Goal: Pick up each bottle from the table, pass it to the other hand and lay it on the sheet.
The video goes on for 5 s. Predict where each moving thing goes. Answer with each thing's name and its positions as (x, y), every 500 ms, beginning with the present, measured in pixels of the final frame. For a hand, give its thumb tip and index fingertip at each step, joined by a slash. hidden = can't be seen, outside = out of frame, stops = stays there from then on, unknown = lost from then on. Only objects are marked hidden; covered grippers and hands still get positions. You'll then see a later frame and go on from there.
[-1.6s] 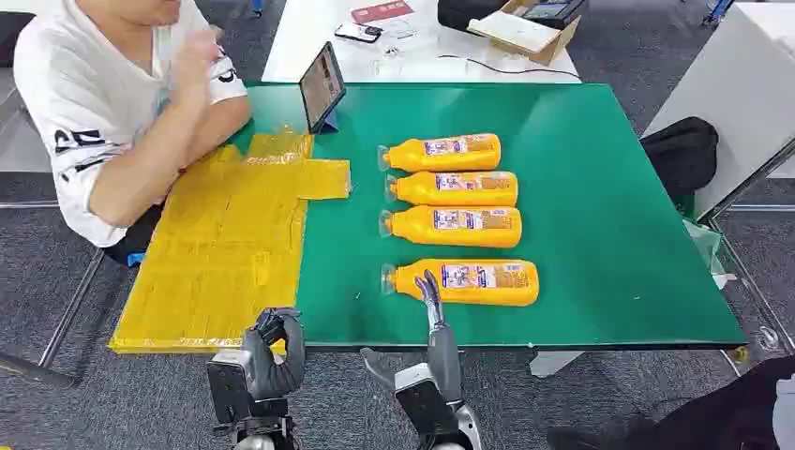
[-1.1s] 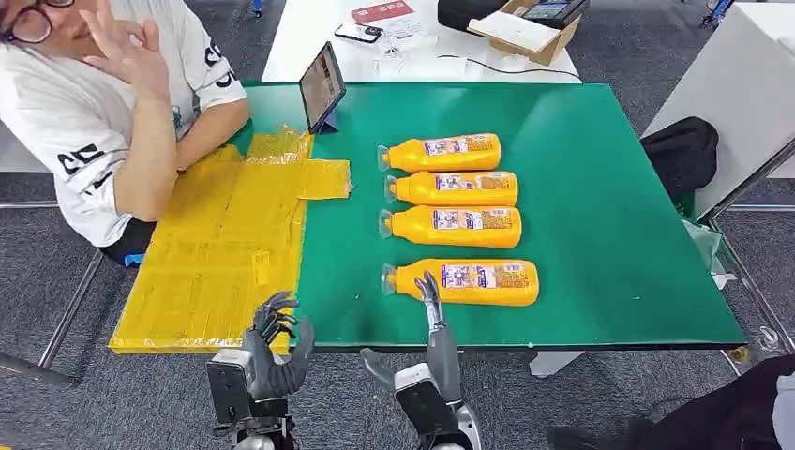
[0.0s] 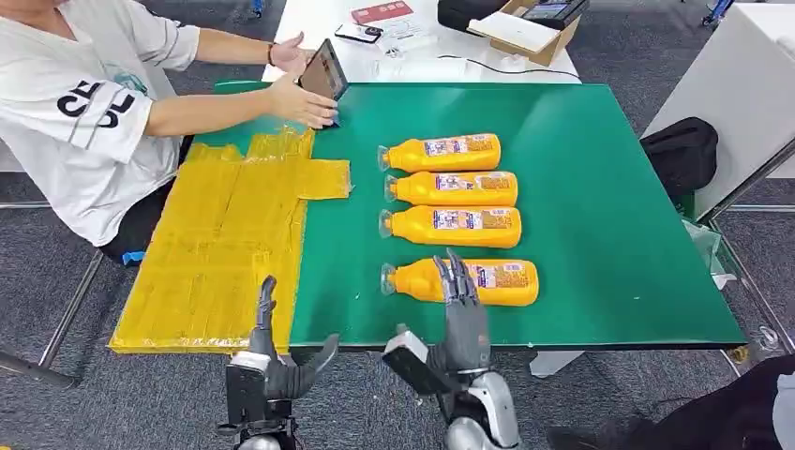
orange juice bottle: (462, 281) (462, 281) (462, 280) (461, 276) (462, 270) (462, 268) (463, 266) (452, 264) (427, 251) (424, 249) (347, 293)
tablet on a stand: (323, 83) (310, 60) (299, 41) stops
left robot hand: (335, 336)/(272, 277) (341, 338)/(280, 278) (346, 340)/(288, 279) (349, 342)/(292, 280) (352, 345)/(297, 284) (355, 347)/(302, 288) (355, 346)/(301, 288) (350, 346)/(297, 288) (346, 339)/(294, 285) (349, 331)/(302, 276) (353, 332)/(313, 270)
right robot hand: (400, 327)/(436, 257) (416, 316)/(451, 252) (431, 306)/(464, 247) (443, 299)/(476, 237) (450, 293)/(479, 233) (454, 289)/(477, 237) (461, 288)/(478, 242) (460, 288)/(470, 245) (439, 284)/(453, 241) (423, 285)/(453, 239) (363, 328)/(377, 270)
seated person's right hand: (304, 68)/(338, 103) (199, 73)/(220, 93) (116, 101)/(127, 109) (127, 223)/(132, 231) (121, 266)/(124, 275) (105, 256)/(107, 266) (132, 249)/(134, 257) (146, 238)/(138, 250) (152, 236)/(145, 250) (154, 239)/(146, 255) (149, 249)/(139, 265)
seated person's left hand: (302, 34)/(316, 55) (264, 43)/(275, 58) (234, 51)/(242, 61) outside outside outside outside (190, 118)/(202, 122) (202, 106)/(211, 110) (205, 99)/(213, 104) (202, 100)/(213, 102)

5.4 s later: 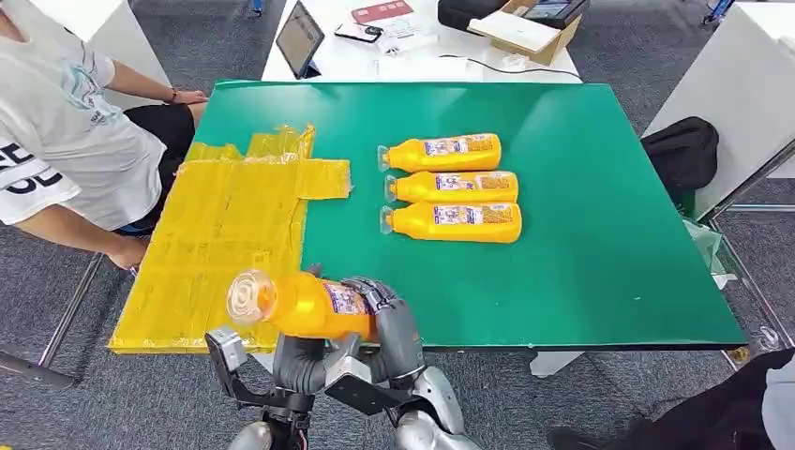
orange juice bottle: (313, 307) (300, 320) (287, 316) (274, 307) (261, 298) (242, 272) (224, 245) (211, 235) (196, 245) (205, 252) (207, 255)
orange juice bottle: (453, 223) (453, 223) (460, 238) (468, 257) (476, 276) stops
white handheld controller: hidden hidden hidden hidden hidden hidden (693, 140) (671, 153) (666, 164) (677, 174) (687, 181)
left robot hand: (355, 334)/(318, 265) (342, 331)/(309, 270) (330, 321)/(298, 269) (319, 308)/(287, 266) (308, 296)/(276, 264) (281, 280)/(243, 240) (255, 264)/(211, 216) (220, 267)/(223, 206) (211, 272)/(214, 220) (221, 278)/(221, 226) (224, 280)/(225, 227)
right robot hand: (342, 347)/(344, 281) (332, 357)/(330, 293) (319, 363)/(320, 292) (305, 367)/(311, 286) (291, 372)/(303, 281) (325, 343)/(332, 257) (359, 315)/(361, 232) (369, 323)/(378, 225) (378, 322)/(388, 218) stops
seated person's right hand: (149, 250)/(139, 267) (141, 213)/(141, 231) (219, 221)/(221, 242) (319, 240)/(321, 264) (419, 260)/(421, 286) (309, 132)/(322, 149) (199, 4)/(224, 12) (100, 66)/(112, 53) (190, 99)/(205, 107) (181, 62)/(201, 78) (186, 82)/(202, 102)
seated person's left hand: (193, 101)/(209, 98) (186, 109)/(200, 116) (189, 106)/(201, 115) (194, 101)/(203, 110) (199, 96)/(205, 104) outside outside (188, 113)/(203, 108) (188, 96)/(205, 94) (152, 40)/(179, 61) (149, 60)/(168, 73)
operator's right hand: outside outside outside outside outside outside (702, 96)/(672, 109) (672, 110)/(643, 125) (661, 123)/(631, 139) (671, 134)/(641, 153) (678, 142)/(648, 162)

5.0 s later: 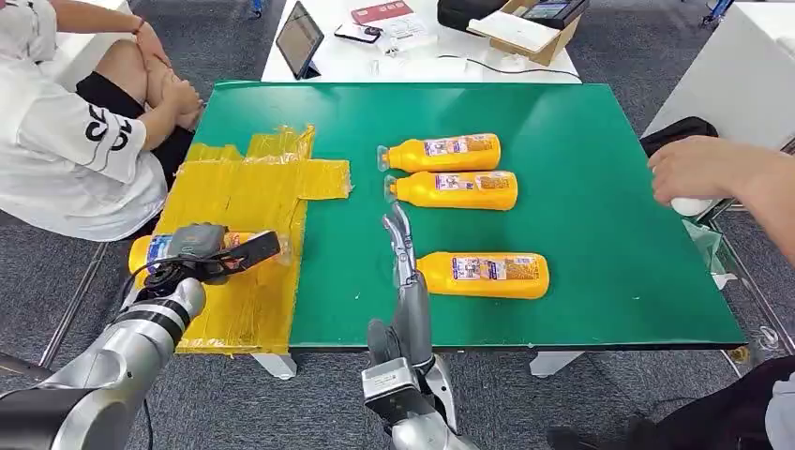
orange juice bottle: (207, 255) (222, 256) (239, 258) (247, 261) (246, 258) (238, 241) (231, 182) (236, 143) stops
white handheld controller: (687, 181) (705, 175) (728, 132) (740, 106) hidden hidden hidden hidden hidden hidden hidden
left robot hand: (224, 280)/(225, 227) (261, 281)/(253, 223) (280, 252)/(262, 209) (260, 218)/(226, 193) (233, 226)/(177, 202) (294, 279)/(233, 230) (336, 314)/(274, 246) (342, 316)/(282, 247) (343, 317)/(286, 248) (345, 317)/(288, 250) (346, 317)/(291, 253)
right robot hand: (375, 321)/(384, 216) (387, 316)/(404, 212) (397, 306)/(418, 210) (372, 311)/(399, 216) (339, 318)/(381, 228) (395, 308)/(434, 236) (439, 298)/(473, 244) (452, 294)/(480, 239) (461, 295)/(486, 236) (474, 294)/(497, 236) (487, 293)/(509, 235)
seated person's right hand: (186, 82)/(202, 102) (197, 85)/(208, 98) (199, 87)/(211, 97) (187, 93)/(199, 102) (165, 113)/(178, 124) (169, 171)/(189, 195) (171, 164)/(194, 192) (135, 80)/(154, 90) (60, 2)/(82, 4) outside outside
seated person's left hand: (149, 60)/(168, 73) (179, 75)/(193, 88) (190, 80)/(204, 92) (188, 80)/(203, 92) (185, 80)/(203, 93) (185, 80)/(203, 93) (185, 80)/(204, 93) (185, 80)/(204, 93) (185, 81)/(204, 94) stops
operator's right hand: (678, 142)/(648, 162) (707, 132)/(675, 149) (772, 100)/(694, 103) (778, 81)/(702, 72) outside outside outside outside outside outside outside

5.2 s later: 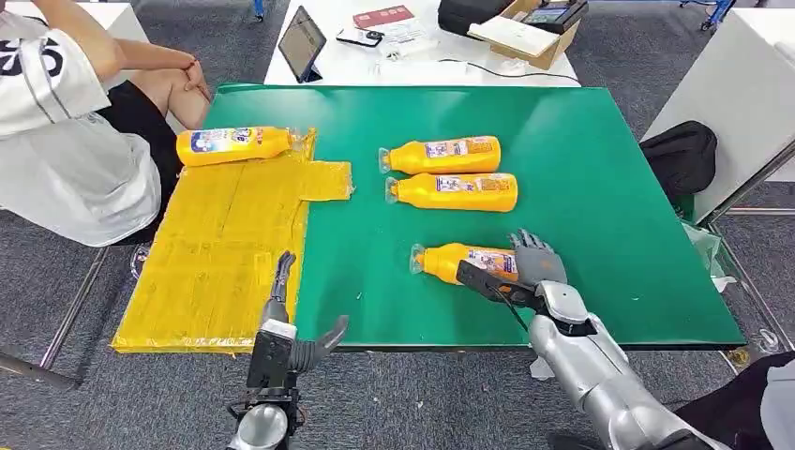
orange juice bottle: (487, 266) (490, 258) (479, 254) (434, 241) (421, 248) (369, 288) (315, 325) (309, 326) (303, 326) (289, 315) (260, 290)
orange juice bottle: (453, 190) (453, 190) (453, 190) (453, 190) (453, 190) (453, 204) (452, 263) (459, 274) (462, 280) stops
left robot hand: (347, 317)/(292, 254) (351, 317)/(297, 254) (354, 318)/(299, 256) (359, 320)/(307, 256) (378, 330)/(341, 253) (375, 336)/(338, 258) (364, 341)/(328, 260) (356, 335)/(333, 275) (349, 330)/(329, 285) (336, 317)/(310, 281) (309, 289)/(276, 259)
right robot hand: (492, 292)/(513, 235) (499, 288)/(516, 243) (493, 287)/(507, 242) (456, 285)/(466, 231) (436, 292)/(457, 231) (397, 329)/(407, 265) (350, 362)/(347, 294) (345, 365)/(339, 295) (339, 366)/(330, 295) (328, 369)/(318, 290) (311, 374)/(307, 284)
seated person's right hand: outside (149, 89)/(165, 98) (170, 133)/(186, 129) (186, 120)/(204, 119) (279, 95)/(302, 109) (385, 183)/(396, 214) (379, 238)/(386, 273) (357, 197)/(366, 233) (239, 142)/(253, 165) (146, 117)/(161, 127) (179, 142)/(188, 155)
seated person's left hand: (188, 87)/(207, 99) (188, 87)/(207, 99) (187, 87)/(207, 99) (183, 84)/(204, 95) (183, 83)/(205, 93) (190, 80)/(209, 91) (198, 76)/(213, 85) (199, 76)/(214, 83) (193, 79)/(211, 85) (181, 80)/(204, 88) (172, 76)/(198, 87)

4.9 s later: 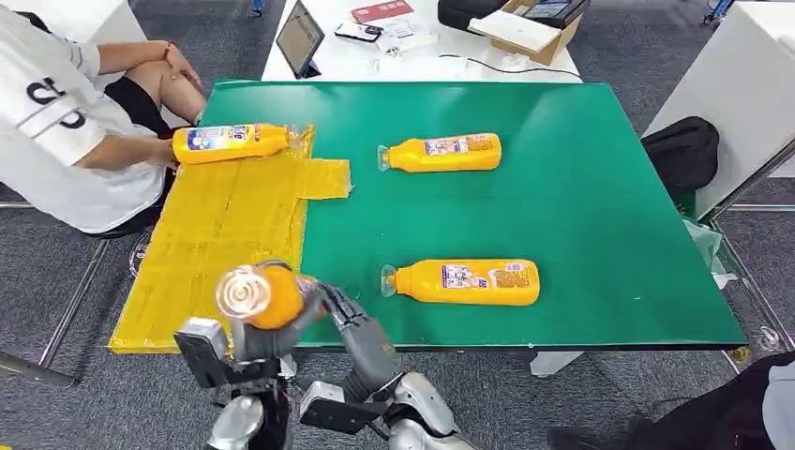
orange juice bottle: (267, 296) (231, 269) (178, 230) (185, 244) (191, 255) (196, 258) (201, 260) (211, 259) stops
white handheld controller: hidden (743, 142) (673, 140) (654, 167) (641, 188) (651, 188) (662, 188) (710, 122) hidden hidden hidden
left robot hand: (317, 296)/(287, 264) (277, 260)/(232, 239) (196, 256)/(201, 198) (203, 269)/(204, 211) (212, 279)/(208, 222) (228, 279)/(216, 222) (245, 280)/(225, 221) (275, 276)/(261, 214) (280, 241)/(241, 198) (241, 209)/(154, 167) (301, 278)/(224, 221)
right robot hand: (313, 375)/(304, 285) (304, 370)/(316, 280) (352, 343)/(363, 234) (362, 334)/(371, 227) (370, 327)/(377, 222) (367, 328)/(372, 225) (364, 328)/(366, 227) (361, 329)/(363, 233) (355, 332)/(358, 237) (345, 333)/(359, 240) (395, 300)/(431, 227)
seated person's right hand: (178, 144)/(186, 158) (183, 132)/(193, 143) (169, 137)/(184, 153) (172, 149)/(182, 163) (174, 159)/(182, 172) (176, 159)/(183, 172) (178, 159)/(185, 172) (180, 161)/(186, 174) (178, 160)/(185, 173) (148, 114)/(155, 129) (199, 250)/(190, 281)
seated person's left hand: (173, 76)/(199, 88) (170, 75)/(195, 85) (178, 78)/(202, 91) (189, 85)/(206, 96) (199, 91)/(209, 101) stops
operator's right hand: outside (785, 111)/(728, 108) (698, 99)/(653, 108) (669, 128)/(631, 137) (648, 150)/(614, 161) (657, 150)/(625, 162) (667, 150)/(635, 163) (731, 92)/(674, 99) (793, 85)/(770, 111) outside outside

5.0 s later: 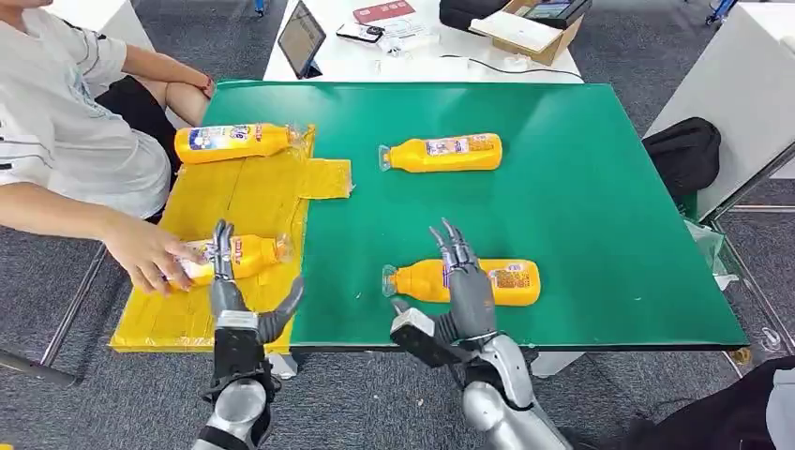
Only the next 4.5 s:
orange juice bottle: (214, 259) (225, 178) (229, 166) stops
orange juice bottle: (465, 281) (465, 281) (468, 281) (479, 280) (494, 278) (500, 276) (502, 269) (495, 260) (452, 247) (432, 239)
left robot hand: (301, 278)/(224, 221) (317, 289)/(239, 228) (333, 295)/(260, 233) (342, 301)/(273, 237) (348, 305)/(280, 240) (355, 308)/(293, 242) (361, 310)/(302, 246) (364, 311)/(308, 249) (362, 312)/(305, 250) (371, 314)/(323, 244)
right robot hand: (395, 300)/(431, 227) (422, 290)/(451, 223) (438, 291)/(465, 237) (455, 292)/(480, 242) (471, 292)/(495, 239) (492, 294)/(509, 240) (508, 294)/(522, 245) (512, 293)/(524, 249) (477, 289)/(490, 240) (447, 285)/(471, 224)
seated person's right hand: (199, 250)/(190, 281) (202, 159)/(214, 181) (206, 141)/(225, 140) (197, 135)/(213, 131) (181, 132)/(189, 142) (179, 137)/(184, 149) stops

